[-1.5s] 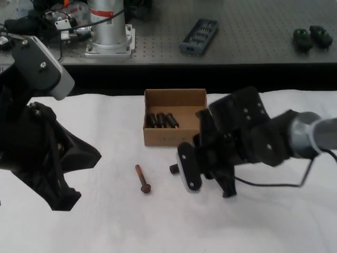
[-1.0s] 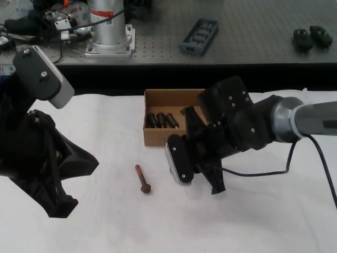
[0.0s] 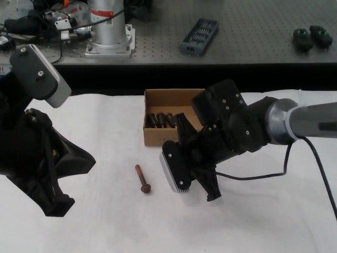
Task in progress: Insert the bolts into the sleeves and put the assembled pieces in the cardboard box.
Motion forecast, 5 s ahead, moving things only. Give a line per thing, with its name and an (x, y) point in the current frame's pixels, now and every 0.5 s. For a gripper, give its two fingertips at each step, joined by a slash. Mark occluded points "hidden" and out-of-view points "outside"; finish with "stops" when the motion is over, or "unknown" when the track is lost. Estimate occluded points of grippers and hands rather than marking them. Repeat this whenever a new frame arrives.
black sleeve: hidden hidden hidden hidden hidden (188, 136) (214, 138) (239, 144) (270, 178) (277, 192) (277, 193)
left gripper: (91, 169)/(94, 161) (91, 169)/(94, 161) (91, 169)/(94, 161) (91, 169)/(94, 161) (89, 172)/(93, 163) (88, 176)/(92, 167) (95, 164)/(99, 155) (125, 172)/(119, 151) (143, 172)/(124, 148) (156, 184)/(130, 166) (156, 173)/(124, 166)
right gripper: (183, 177)/(175, 158) (183, 174)/(177, 161) (182, 172)/(179, 163) (184, 171)/(181, 164) (184, 169)/(181, 162) (185, 146)/(183, 139) (210, 142)/(206, 134) (235, 149)/(230, 140) (265, 183)/(260, 173) (272, 198)/(267, 187) (272, 199)/(266, 187)

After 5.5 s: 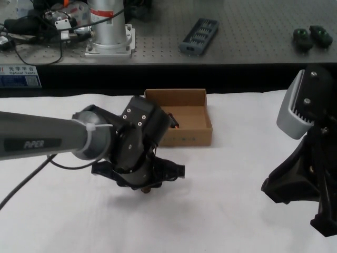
rusty bolt: (143, 180) (143, 180) (148, 181) (153, 182) (149, 225) (157, 227) (160, 228) stops
black sleeve: (276, 191) (276, 191) (276, 192) (277, 193) (274, 188) (274, 190) (274, 191) (277, 195) (282, 203) (284, 206) (284, 206)
left gripper: (157, 180)/(128, 180) (157, 181)/(130, 182) (153, 183)/(140, 181) (149, 186)/(149, 180) (144, 222)/(150, 218) (142, 231)/(163, 220) (157, 233)/(163, 210) (163, 229)/(143, 218) (163, 212)/(136, 220) (169, 211)/(144, 222) (168, 217)/(144, 225)
right gripper: (271, 197)/(265, 186) (271, 197)/(265, 186) (271, 198)/(265, 187) (272, 199)/(266, 187) (269, 195)/(263, 183) (269, 196)/(263, 184) (269, 197)/(263, 185) (271, 201)/(266, 190) (276, 208)/(270, 197) (277, 211)/(272, 200) (277, 211)/(272, 200)

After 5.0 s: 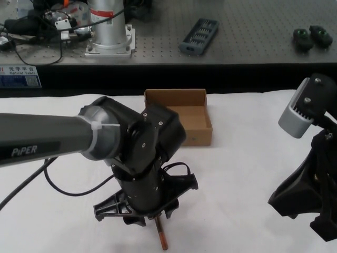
rusty bolt: (160, 228) (160, 228) (155, 230) (163, 169) (171, 108) (175, 56) (174, 53) (168, 45) (169, 43) stops
black sleeve: (284, 206) (284, 206) (284, 206) (249, 170) (214, 135) (183, 101) (179, 89) (183, 100) (182, 97) (180, 92) (180, 87)
left gripper: (168, 217)/(144, 225) (167, 228)/(147, 235) (159, 231)/(152, 231) (168, 169)/(163, 167) (177, 108)/(174, 102) (182, 54)/(181, 47) (181, 52)/(181, 45) (175, 44)/(174, 37) (176, 41)/(176, 34) stops
right gripper: (277, 211)/(272, 200) (277, 211)/(272, 200) (277, 211)/(272, 200) (243, 175)/(240, 165) (209, 139)/(207, 130) (179, 103)/(178, 96) (175, 91)/(174, 84) (179, 101)/(178, 94) (177, 98)/(177, 92) (177, 93)/(176, 87) (176, 89)/(175, 82)

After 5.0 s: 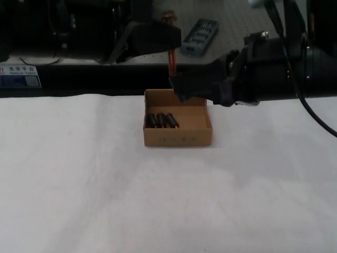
rusty bolt: (171, 42) (173, 41) (176, 40) (176, 43) (166, 48) (152, 52) (157, 51) (163, 52) stops
black sleeve: (180, 87) (180, 84) (181, 82) (182, 84) (186, 79) (188, 75) (186, 86) (185, 87) (184, 86) (183, 91) (185, 97)
left gripper: (177, 41)/(177, 34) (180, 39)/(180, 33) (183, 39)/(182, 33) (184, 42)/(183, 35) (174, 47)/(173, 40) (160, 49)/(159, 42) (165, 49)/(164, 42) (171, 50)/(169, 42) stops
right gripper: (176, 89)/(175, 82) (176, 85)/(175, 78) (177, 83)/(176, 77) (179, 85)/(178, 78) (182, 80)/(181, 74) (184, 76)/(183, 70) (182, 87)/(181, 80) (181, 89)/(180, 82) (181, 87)/(180, 81) (179, 93)/(178, 86) (180, 99)/(179, 92)

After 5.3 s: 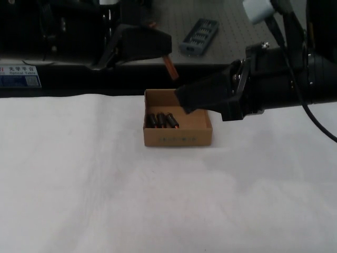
rusty bolt: (161, 51) (161, 56) (161, 55) (162, 59) (164, 64) (162, 66) (161, 65) (161, 62) (166, 61) (180, 60) (189, 62)
black sleeve: (186, 100) (185, 96) (184, 94) (181, 92) (178, 90) (176, 94) (176, 92) (174, 87) (176, 80) (180, 61) (186, 56)
left gripper: (168, 47)/(167, 41) (168, 52)/(166, 45) (168, 51)/(166, 44) (169, 55)/(168, 49) (171, 61)/(169, 54) (169, 64)/(168, 57) (169, 63)/(168, 56) (168, 59)/(167, 52) (172, 63)/(168, 56) (181, 74)/(171, 67) (146, 82)/(137, 74)
right gripper: (181, 102)/(180, 95) (181, 98)/(180, 91) (180, 96)/(179, 89) (177, 94)/(176, 87) (174, 92)/(174, 85) (173, 95)/(172, 89) (172, 93)/(171, 86) (171, 88)/(170, 82) (172, 81)/(171, 74) (175, 62)/(175, 55) (181, 57)/(181, 50)

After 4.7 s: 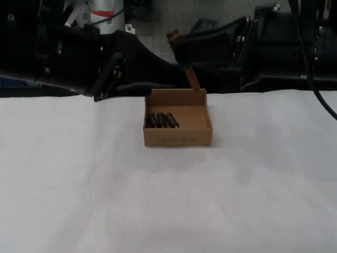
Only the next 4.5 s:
rusty bolt: (185, 60) (192, 65) (188, 88) (185, 111) (187, 119) (187, 122) stops
black sleeve: (181, 54) (189, 59) (186, 82) (183, 106) (186, 116) (186, 121) stops
left gripper: (185, 78)/(173, 71) (106, 87)/(100, 78) (24, 85)/(23, 75) (2, 76)/(0, 66) (1, 80)/(0, 69) (7, 115)/(6, 105) (18, 169)/(16, 160) (46, 227)/(44, 218) outside outside
right gripper: (176, 54)/(176, 47) (185, 60)/(185, 54) (184, 84)/(184, 78) (180, 107)/(182, 102) (182, 110)/(181, 101) (204, 128)/(202, 117) (241, 159)/(239, 149) (276, 189)/(275, 180) (289, 239)/(288, 230) outside

